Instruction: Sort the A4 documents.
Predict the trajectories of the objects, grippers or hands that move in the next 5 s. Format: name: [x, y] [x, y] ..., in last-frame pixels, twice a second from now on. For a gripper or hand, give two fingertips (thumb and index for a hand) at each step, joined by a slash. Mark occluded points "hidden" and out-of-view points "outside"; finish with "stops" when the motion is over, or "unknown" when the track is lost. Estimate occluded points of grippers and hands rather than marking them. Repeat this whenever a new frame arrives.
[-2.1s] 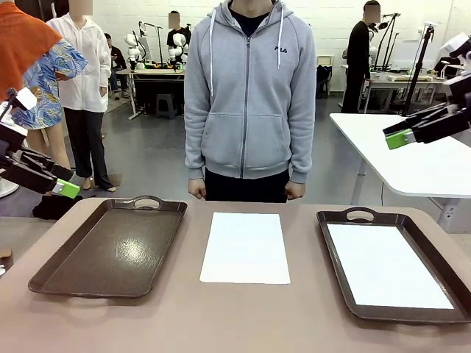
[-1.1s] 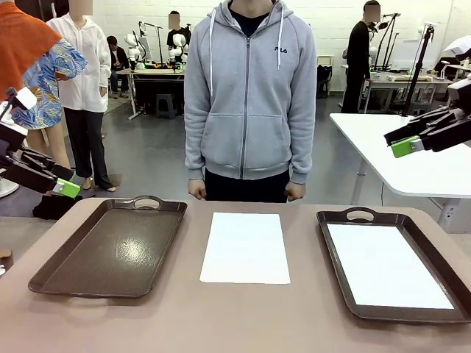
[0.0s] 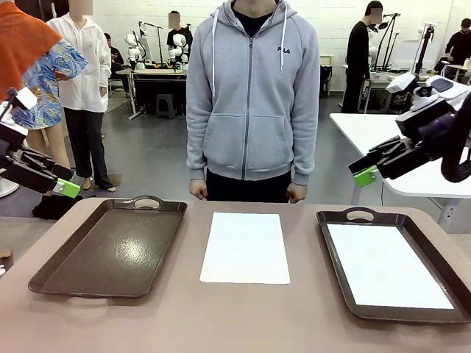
white paper sheet: [246, 248] [246, 248] [246, 248] [246, 248] [244, 247] [245, 224] [252, 189] [257, 173] [258, 170] [258, 165] [258, 159]
hand on the left: [206, 196]/[202, 198] [206, 196]/[202, 199] [207, 189]/[201, 191] [231, 208]/[207, 218] [221, 218]/[205, 221] [217, 198]/[207, 201] [217, 171]/[211, 175] [225, 162]/[217, 164] [227, 160]/[219, 162] [215, 152]/[206, 153] [200, 143]/[191, 142]
hand on the right: [288, 196]/[291, 201] [288, 196]/[291, 201] [287, 190]/[292, 199] [271, 204]/[280, 214] [270, 212]/[280, 223] [274, 203]/[282, 215] [277, 183]/[289, 193] [283, 168]/[295, 173] [284, 165]/[296, 169] [284, 163]/[296, 167] [284, 161]/[297, 164]

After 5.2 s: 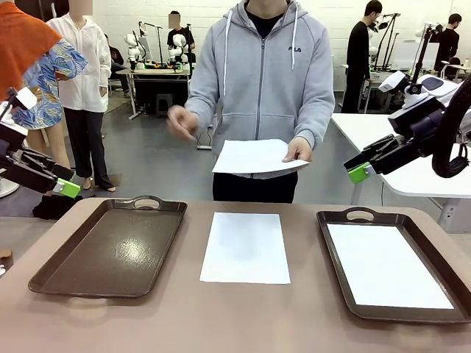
white paper sheet: [258, 157] [258, 157] [261, 160] [266, 161] [267, 158] [261, 157] [256, 155] [254, 153] [252, 152] [250, 152] [248, 151]
hand on the left: [194, 139]/[185, 138] [122, 149]/[99, 146] [145, 183]/[130, 198] [149, 181]/[134, 195] [148, 181]/[132, 196] [142, 183]/[128, 198] [138, 185]/[124, 200] stops
hand on the right: [284, 160]/[297, 163] [286, 160]/[299, 164] [287, 162]/[301, 165] [292, 162]/[306, 165] [292, 160]/[307, 163] [287, 158]/[301, 161] [282, 156]/[297, 159] [280, 154]/[295, 157] [278, 154]/[293, 157] stops
robot's left gripper: [77, 193]/[74, 178] [77, 193]/[74, 178] [77, 193]/[74, 178] [77, 193]/[74, 178] [77, 193]/[74, 178] [78, 193]/[74, 178] [88, 179]/[79, 167] [103, 160]/[87, 157] [156, 160]/[136, 170] [193, 149]/[176, 171] [208, 140]/[195, 166]

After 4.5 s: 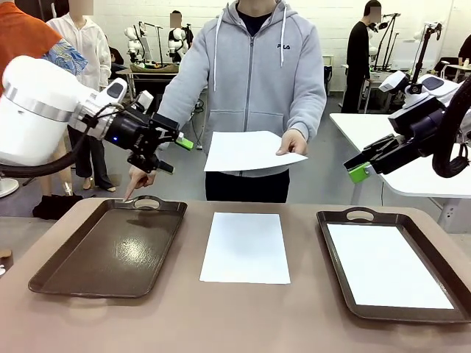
white paper sheet: [250, 152] [248, 151] [248, 151] [249, 151] [249, 152] [249, 152] [251, 150] [250, 154] [240, 160] [228, 155] [226, 150]
hand on the right: [277, 154]/[292, 157] [275, 153]/[290, 157] [275, 153]/[290, 157] [276, 154]/[291, 157] [276, 154]/[291, 157] [276, 154]/[291, 157] [277, 152]/[292, 156] [281, 155]/[293, 160] [282, 171]/[290, 177] [279, 186]/[286, 191] [284, 190]/[290, 195]
robot's left gripper: [193, 149]/[176, 171] [208, 140]/[195, 166] [219, 136]/[210, 164] [228, 131]/[223, 160] [225, 132]/[223, 160] [231, 139]/[230, 153] [233, 147]/[233, 148] stops

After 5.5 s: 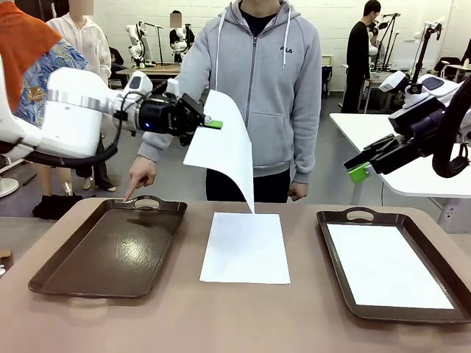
white paper sheet: [224, 144] [197, 167] [172, 189] [161, 206] [152, 219] [143, 226] [134, 232] [126, 238] [125, 239] stops
robot's left gripper: [224, 130]/[224, 131] [200, 156]/[200, 156] [174, 168]/[174, 168] [163, 186]/[163, 186] [148, 199]/[148, 199] [131, 212]/[131, 212] [119, 215]/[119, 215] [117, 223]/[116, 223] [113, 230]/[112, 230] [115, 231]/[105, 234] [120, 227]/[97, 232]

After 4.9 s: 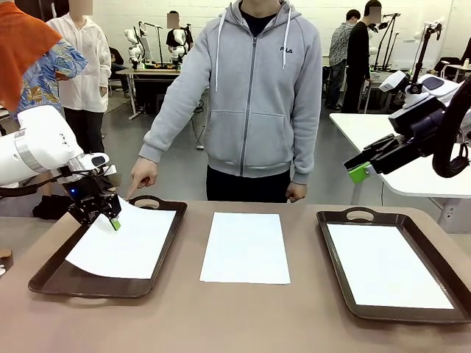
hand on the left: [141, 185]/[127, 199] [141, 184]/[126, 199] [141, 183]/[126, 198] [141, 183]/[126, 198] [179, 179]/[173, 182] [205, 189]/[201, 192] [206, 194]/[200, 197] stops
robot's left gripper: [120, 228]/[99, 232] [120, 223]/[94, 229] [119, 221]/[92, 226] [119, 220]/[92, 226] [119, 221]/[92, 226] [124, 209]/[97, 213] [118, 173]/[96, 176] [108, 132]/[93, 134] [120, 132]/[107, 129] [112, 158]/[112, 145] [107, 160]/[111, 147]

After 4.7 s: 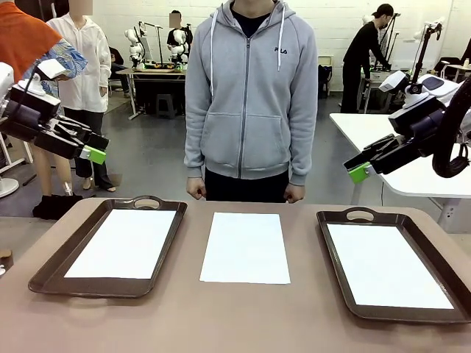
white paper sheet: [246, 248] [246, 248] [246, 248] [246, 248] [246, 248] [246, 247] [245, 240] [245, 228] [248, 207] [252, 170] [252, 161]
hand on the left: [205, 195]/[199, 198] [204, 196]/[198, 199] [207, 195]/[201, 199] [217, 203]/[205, 208] [227, 214]/[211, 217] [223, 216]/[211, 217] [219, 206]/[211, 207] [217, 193]/[212, 198] [222, 184]/[221, 197] [226, 164]/[217, 167] [224, 158]/[217, 163]
hand on the right: [284, 196]/[288, 201] [286, 196]/[290, 201] [283, 196]/[288, 201] [278, 202]/[287, 210] [270, 211]/[282, 221] [270, 213]/[282, 224] [273, 211]/[278, 222] [275, 206]/[275, 217] [266, 193]/[279, 201] [286, 160]/[292, 166] [285, 160]/[291, 165]

